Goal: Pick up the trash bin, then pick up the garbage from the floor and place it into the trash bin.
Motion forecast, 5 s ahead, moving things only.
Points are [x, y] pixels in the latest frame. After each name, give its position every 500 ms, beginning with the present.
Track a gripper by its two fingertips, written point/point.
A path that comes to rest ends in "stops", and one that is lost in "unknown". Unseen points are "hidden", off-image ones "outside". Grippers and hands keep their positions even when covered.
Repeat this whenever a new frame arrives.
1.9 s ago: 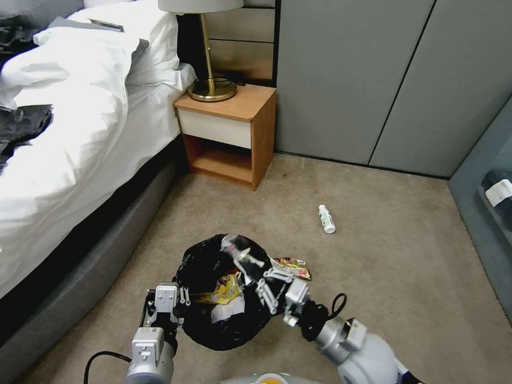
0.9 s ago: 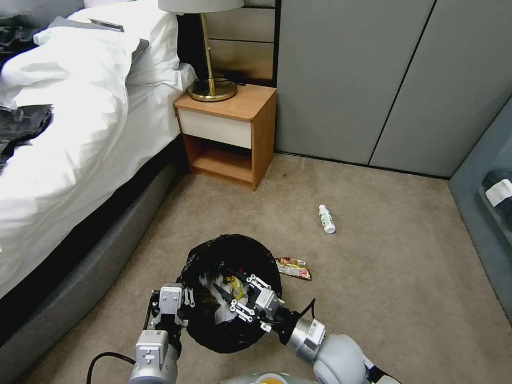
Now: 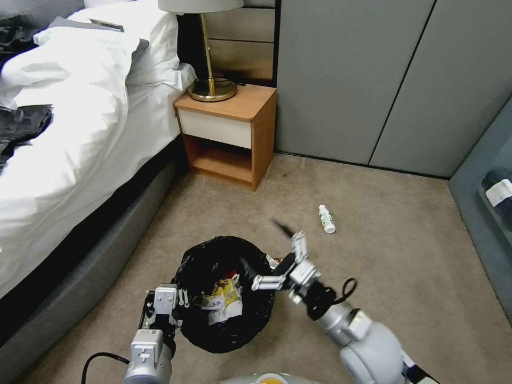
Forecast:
black-lined trash bin: [224, 294] [208, 282] [202, 282] [198, 280] [188, 277] [186, 277] [192, 280] [194, 283] [194, 284] [198, 285] [201, 286]
crumpled clear plastic wrapper: [212, 302] [200, 292] [194, 292] [191, 291] [182, 288] [181, 289] [185, 293] [186, 295] [187, 295] [190, 295] [194, 296]
brown paper bag: hidden [252, 283] [252, 283] [252, 283] [252, 283] [252, 283] [252, 283] [252, 283] [251, 281] [259, 246] [267, 212]
robot's left gripper: [181, 272]/[181, 272] [164, 264]/[165, 264] [157, 266]/[158, 266] [154, 264]/[155, 264] [141, 264]/[141, 264] [141, 263]/[142, 263] [148, 266]/[148, 266] [149, 269]/[150, 269] [150, 269]/[150, 269] stops
robot's right gripper: [274, 219]/[240, 252] [334, 226]/[292, 243] [343, 238]/[300, 250] [328, 216]/[290, 231] [290, 213]/[267, 237] [264, 249]/[255, 278] [260, 267]/[255, 297] [265, 267]/[260, 294] [264, 271]/[261, 283] [264, 274]/[264, 274] [267, 245]/[267, 245]

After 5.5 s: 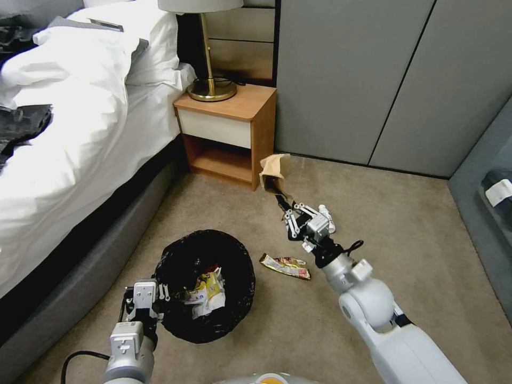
black-lined trash bin: [205, 286] [210, 286] [217, 286] [213, 284] [213, 286] [213, 287] [211, 288] [212, 285] stops
crumpled clear plastic wrapper: [197, 296] [203, 296] [207, 298] hidden hidden hidden hidden hidden hidden hidden hidden
brown paper bag: [275, 178] [208, 236] [182, 259] [186, 274] [198, 288] [202, 295] [201, 295] [201, 292] stops
colorful snack wrapper: [286, 267] [286, 267] [286, 267] [286, 267] [286, 267] [286, 267] [286, 267] [286, 267] [286, 270] [288, 293] [289, 304]
small white plastic bottle: [326, 219] [326, 219] [326, 219] [326, 219] [326, 219] [326, 219] [326, 219] [326, 219] [326, 221] [330, 238] [332, 245]
robot's left gripper: [161, 268]/[162, 268] [167, 268]/[168, 268] [172, 267]/[173, 267] [168, 266]/[169, 266] [168, 266]/[168, 266] [168, 269]/[169, 269] [167, 270]/[168, 270] [167, 266]/[167, 266] stops
robot's right gripper: [276, 192]/[276, 192] [216, 252]/[216, 252] [194, 271]/[192, 274] [216, 268]/[199, 292] [238, 259]/[213, 297] [247, 234]/[218, 272] [355, 180]/[309, 196] [359, 238]/[318, 243] [357, 232]/[316, 238] [359, 223]/[317, 230] [356, 216]/[314, 229]

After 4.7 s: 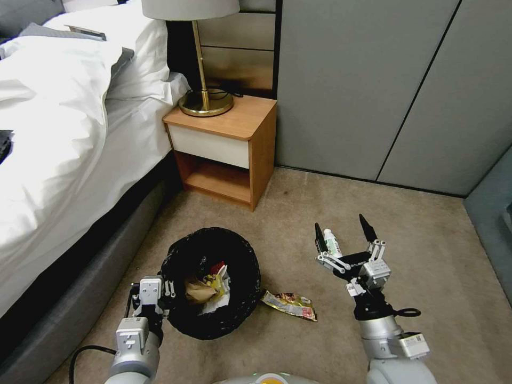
black-lined trash bin: [211, 283] [210, 285] [210, 286] [210, 288] [210, 289] [210, 288] [210, 287] [213, 288] [214, 289] [220, 289] [219, 288]
colorful snack wrapper: [289, 304] [289, 303] [289, 303] [289, 303] [288, 303] [285, 305] [282, 287] [275, 238] [247, 202] [210, 235] [209, 258]
robot's left gripper: [167, 265]/[168, 265] [167, 267]/[167, 267] [165, 268]/[165, 268] [166, 269]/[167, 269] [166, 270]/[166, 270] [166, 271]/[166, 270] [166, 269]/[167, 269] [170, 269]/[170, 269] [172, 269]/[172, 269] [177, 268]/[177, 268] [178, 267]/[179, 267]
robot's right gripper: [360, 218]/[317, 226] [326, 231]/[296, 257] [299, 284]/[289, 319] [302, 281]/[290, 310] [295, 285]/[284, 307] [287, 303]/[284, 309] [287, 289]/[287, 290] [279, 242]/[279, 242] [256, 211]/[256, 211] [220, 243]/[219, 243] [215, 265]/[213, 268]

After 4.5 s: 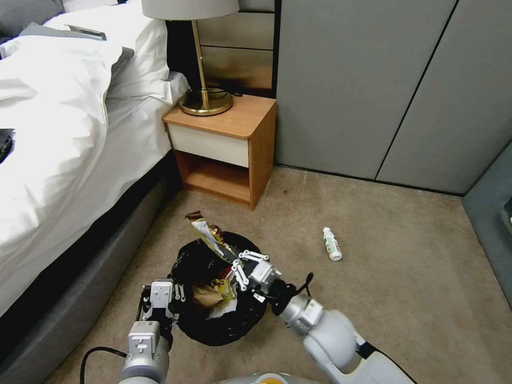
colorful snack wrapper: [210, 235] [209, 258] [208, 281] [206, 297] [205, 302] [206, 300] [206, 297] stops
small white plastic bottle: [332, 244] [332, 244] [332, 244] [332, 244] [332, 244] [332, 244] [328, 243] [309, 239] [294, 236] [294, 236] [295, 242]
robot's right gripper: [220, 243]/[219, 243] [215, 265]/[213, 268] [227, 260]/[211, 282] [250, 237]/[222, 273] [338, 207]/[294, 219] [355, 236]/[313, 239] [355, 233]/[314, 237] stops

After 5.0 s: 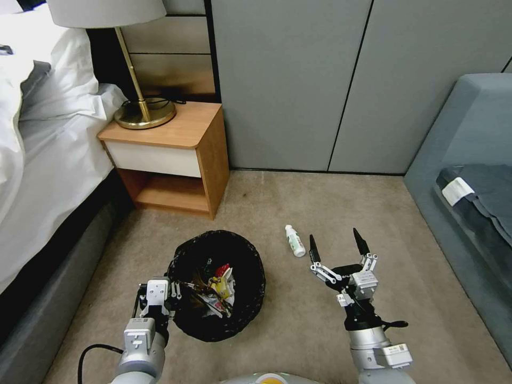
small white plastic bottle: [295, 242] [296, 247] [297, 253] [298, 258] stops
robot's right gripper: [353, 231]/[312, 237] [353, 231]/[311, 238] [352, 221]/[310, 229] [338, 207]/[301, 213] [327, 231]/[295, 235] [322, 253]/[293, 256] [321, 263]/[294, 268] [316, 252]/[290, 259] [310, 251]/[286, 259] [308, 255]/[286, 264] [301, 256]/[287, 261]

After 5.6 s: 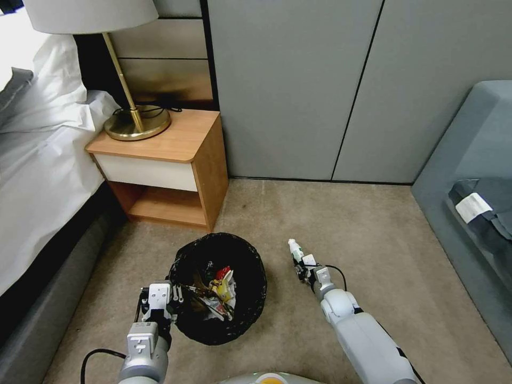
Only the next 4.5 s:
small white plastic bottle: [298, 256] [272, 210] [218, 265] [218, 278] [227, 280] [221, 286] stops
robot's right gripper: [302, 257]/[294, 260] [272, 211]/[264, 215] [220, 262]/[211, 273] [218, 276]/[209, 289] [231, 264]/[207, 296] [241, 244]/[213, 276] [326, 199]/[285, 211] [336, 229]/[296, 237] [340, 224]/[300, 230] [339, 222]/[299, 229]

